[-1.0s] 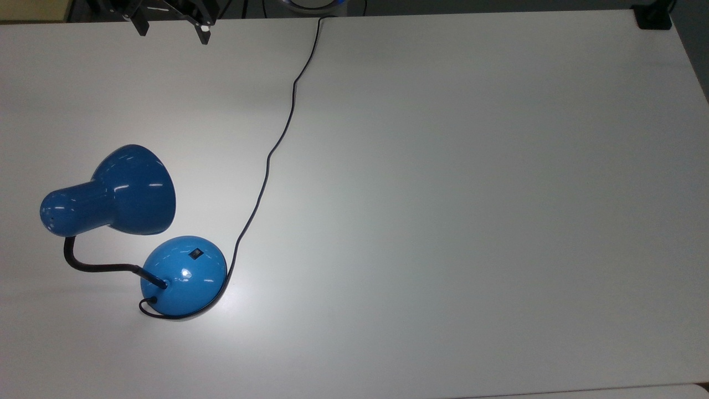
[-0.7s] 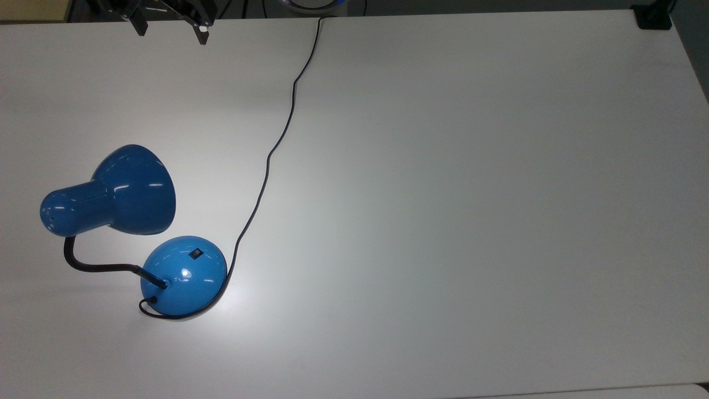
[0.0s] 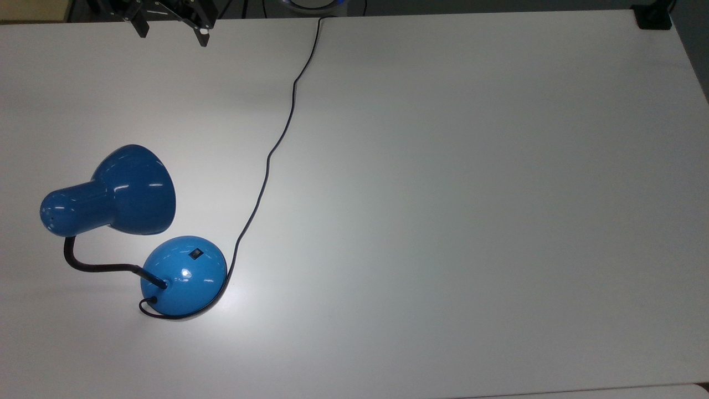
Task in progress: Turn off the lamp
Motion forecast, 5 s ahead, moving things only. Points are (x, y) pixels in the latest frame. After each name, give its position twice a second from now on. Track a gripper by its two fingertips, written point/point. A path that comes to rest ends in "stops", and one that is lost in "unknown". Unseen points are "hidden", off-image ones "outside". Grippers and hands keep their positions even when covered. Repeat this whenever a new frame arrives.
gripper: (147, 34)/(203, 42) (158, 39)/(198, 45) (180, 61)/(194, 64) (215, 125)/(219, 126) (237, 170)/(239, 171) (244, 207)/(246, 208) (214, 229)/(216, 230) (200, 238)/(202, 239) (198, 239)/(200, 241) (195, 245)/(197, 247) (196, 248)/(198, 250)

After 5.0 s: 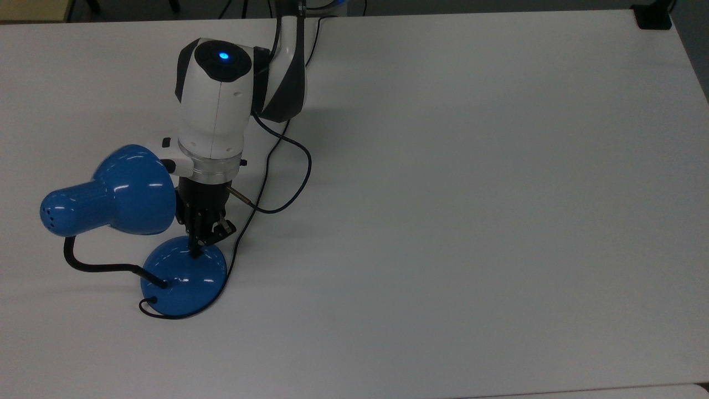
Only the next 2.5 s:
gripper: (196, 248)/(198, 250) (196, 249)/(198, 250) (197, 249)/(199, 250) (199, 247)/(203, 250) (234, 184)/(252, 197) (247, 98)/(297, 119)

